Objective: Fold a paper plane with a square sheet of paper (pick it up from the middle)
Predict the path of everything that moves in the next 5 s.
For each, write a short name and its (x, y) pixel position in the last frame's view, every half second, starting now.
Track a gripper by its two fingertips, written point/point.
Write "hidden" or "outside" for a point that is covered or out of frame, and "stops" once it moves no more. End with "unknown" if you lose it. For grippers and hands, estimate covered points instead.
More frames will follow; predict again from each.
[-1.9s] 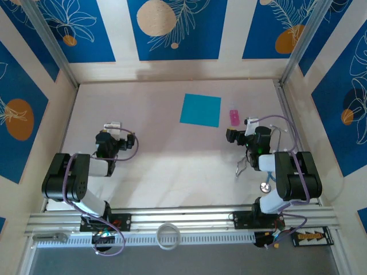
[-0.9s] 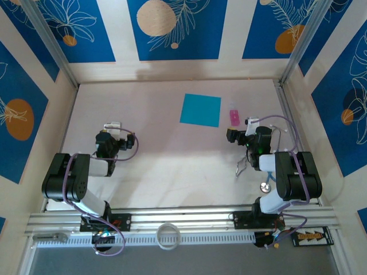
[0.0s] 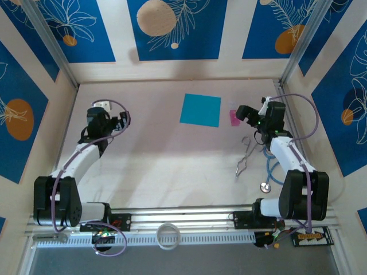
teal square paper sheet: (201, 110) (201, 110) (201, 110) (201, 110) (200, 112) (196, 120) (192, 126) (191, 128) (188, 140) (175, 153) (176, 153)
robot's left gripper: (105, 117)/(124, 114) (129, 129)/(142, 122) (132, 134)/(145, 126) (133, 137)/(146, 130) (132, 138)/(146, 131) (132, 137)/(146, 130) (131, 137)/(145, 130) (125, 136)/(141, 130) (126, 136)/(142, 130) (130, 137)/(145, 131) (130, 135)/(146, 129)
robot's right gripper: (241, 110)/(258, 117) (210, 114)/(221, 121) (200, 111)/(211, 118) (198, 111)/(209, 120) (197, 119)/(210, 126) (193, 131)/(207, 136) (190, 131)/(204, 135) (191, 125)/(205, 131) (188, 140)/(202, 147) (175, 149)/(189, 157) (173, 144)/(186, 151)

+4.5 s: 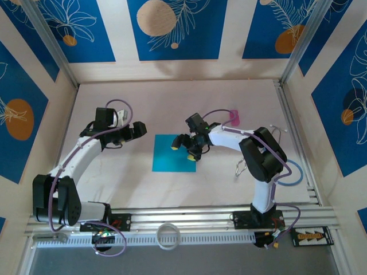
robot's left gripper: (130, 137)/(145, 131) (130, 135)/(146, 129) (124, 133)/(142, 128) (117, 132)/(136, 128) (141, 138)/(157, 133) (161, 144)/(178, 144) (167, 145)/(184, 148) (168, 149)/(185, 152) stops
robot's right gripper: (175, 149)/(189, 157) (173, 144)/(186, 151) (176, 144)/(189, 152) (181, 134)/(197, 143) (204, 140)/(219, 151) (207, 144)/(222, 156) (210, 142)/(225, 154) (211, 146)/(226, 157) (212, 149)/(227, 161) (209, 150)/(224, 161) (209, 150)/(224, 162)

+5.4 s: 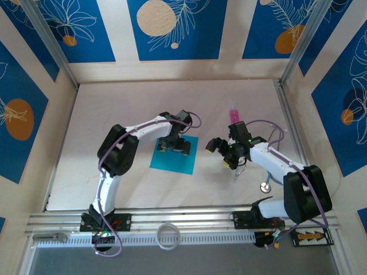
teal square paper sheet: (174, 152) (174, 152) (174, 152) (175, 153) (176, 152) (177, 151) (180, 150) (184, 148) (188, 146) (187, 148) (185, 149)
robot's left gripper: (166, 151)/(184, 154) (166, 148)/(184, 152) (166, 150)/(184, 154) (166, 151)/(184, 154) (170, 151)/(182, 153) (172, 150)/(182, 152) (177, 147)/(183, 147) (182, 139)/(187, 137) (184, 144)/(189, 141) (182, 147)/(187, 144) (180, 149)/(185, 145)
robot's right gripper: (209, 151)/(224, 162) (209, 151)/(224, 162) (208, 150)/(223, 162) (208, 149)/(223, 161) (208, 145)/(223, 154) (213, 145)/(227, 154) (211, 146)/(226, 155) (212, 146)/(226, 157) (211, 142)/(221, 152) (209, 140)/(219, 149) (203, 143)/(213, 151)

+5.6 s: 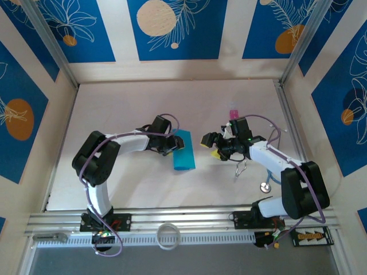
robot's left gripper: (175, 151)/(182, 148) (173, 151)/(183, 147) (171, 151)/(182, 147) (171, 151)/(181, 148) (170, 152)/(181, 148) (170, 152)/(181, 148) (164, 153)/(178, 149) (164, 153)/(176, 150) (168, 154)/(176, 152) stops
robot's right gripper: (201, 144)/(211, 153) (200, 146)/(211, 155) (199, 147)/(210, 156) (194, 153)/(197, 155) (185, 155)/(186, 156) (184, 158)/(186, 159) (185, 159)/(186, 160) (185, 164)/(186, 165) (185, 164)/(186, 165) (187, 161)/(189, 162) (198, 152)/(201, 154)

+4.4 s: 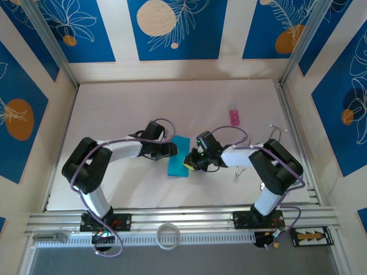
robot's right gripper: (185, 163)/(187, 164) (198, 152)/(200, 154) (198, 154)/(200, 156) (198, 158)/(200, 160) (197, 157)/(199, 159) (197, 157)/(199, 159) (196, 157)/(199, 159) (196, 158)/(199, 160) (194, 158)/(195, 159) (189, 157)/(190, 157) (185, 157)/(185, 157)

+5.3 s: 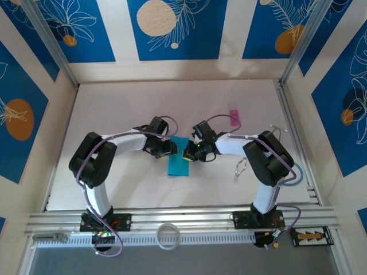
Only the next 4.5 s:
robot's left gripper: (167, 155)/(175, 154) (167, 156)/(175, 154) (167, 156)/(175, 154) (167, 156)/(175, 154) (167, 156)/(175, 154) (167, 156)/(175, 154) (167, 155)/(176, 153) (173, 147)/(179, 146) (182, 148)/(182, 148) (182, 151)/(182, 151)
robot's right gripper: (184, 157)/(185, 157) (184, 158)/(184, 158) (183, 157)/(184, 158) (199, 145)/(199, 146) (188, 153)/(188, 153) (183, 154)/(183, 154) (184, 156)/(185, 156) (190, 153)/(191, 153) stops

